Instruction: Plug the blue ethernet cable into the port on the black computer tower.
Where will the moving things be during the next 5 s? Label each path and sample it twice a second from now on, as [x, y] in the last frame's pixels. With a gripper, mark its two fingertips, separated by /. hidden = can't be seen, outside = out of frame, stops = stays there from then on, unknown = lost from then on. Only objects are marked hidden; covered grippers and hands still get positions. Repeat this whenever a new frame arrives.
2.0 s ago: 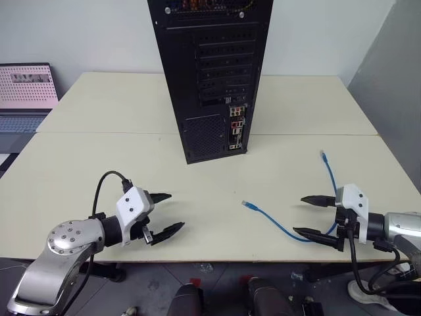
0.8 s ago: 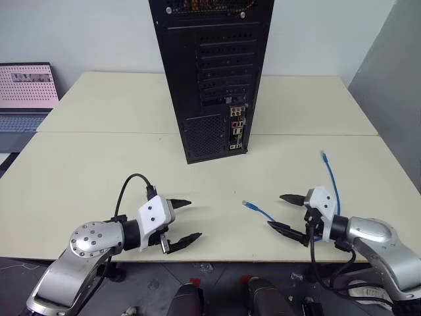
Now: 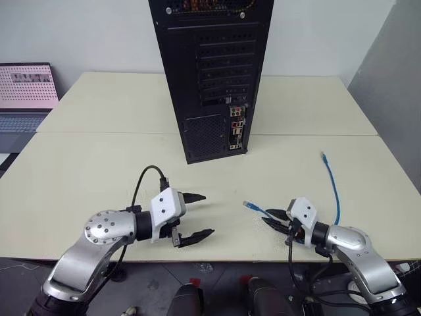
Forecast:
blue ethernet cable: [306, 211] [303, 211] [298, 209] [296, 208] [296, 208] [296, 209] [296, 209] [296, 209] [296, 209] [292, 208] [287, 205]
left gripper: [206, 197]/[214, 230] [214, 199]/[219, 231] [220, 201]/[222, 227] [223, 206]/[224, 221] [225, 211]/[224, 217] [221, 209]/[220, 212] [208, 209]/[207, 211] [197, 207]/[198, 225] [202, 204]/[204, 225] [210, 207]/[212, 228] [216, 208]/[216, 221]
right gripper: [265, 210]/[261, 217] [257, 211]/[257, 215] [249, 211]/[249, 215] [247, 211]/[246, 215] [246, 211]/[246, 215] [259, 199]/[256, 221] [258, 193]/[252, 223] [253, 204]/[247, 233] [247, 213]/[245, 225] [243, 216]/[242, 219] [239, 213]/[238, 217]

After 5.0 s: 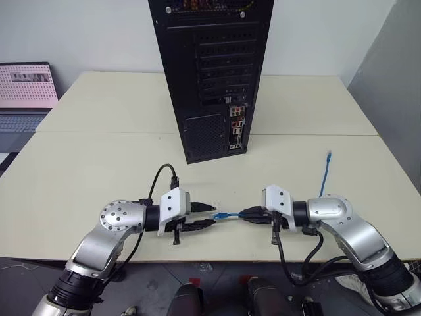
blue ethernet cable: [287, 205] [288, 205] [288, 205] [289, 203] [289, 200] [289, 200] [289, 201] [293, 193] [292, 180] [290, 176] [288, 175]
left gripper: [216, 208]/[216, 221] [217, 212]/[216, 219] [218, 209]/[218, 216] [221, 201]/[220, 208] [224, 193]/[222, 199] [218, 189]/[218, 199] [210, 185]/[213, 200] [193, 157]/[213, 175] [189, 134]/[211, 157] [190, 132]/[211, 154] [188, 132]/[209, 153]
right gripper: [239, 213]/[238, 217] [239, 212]/[239, 218] [240, 207]/[239, 220] [235, 198]/[231, 215] [230, 190]/[223, 209] [231, 190]/[225, 203] [232, 190]/[229, 197] [243, 167]/[241, 171] [244, 140]/[242, 143] [242, 132]/[240, 135] [240, 129]/[238, 132]

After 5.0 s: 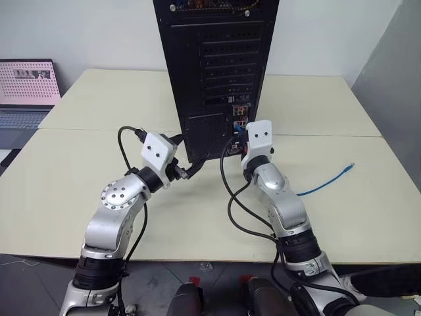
blue ethernet cable: [288, 175] [289, 175] [289, 175] [289, 176] [289, 176] [287, 175] [285, 173] [284, 174] [282, 174] [280, 173] [278, 171]
right gripper: [240, 129]/[238, 132] [241, 129]/[239, 132] [241, 130]/[239, 133] [242, 130]/[240, 134] [241, 130]/[239, 134] [240, 130]/[238, 133] [237, 129]/[235, 132] [236, 129]/[234, 132] [236, 128]/[234, 132] [233, 127]/[231, 131] [230, 126]/[228, 129]

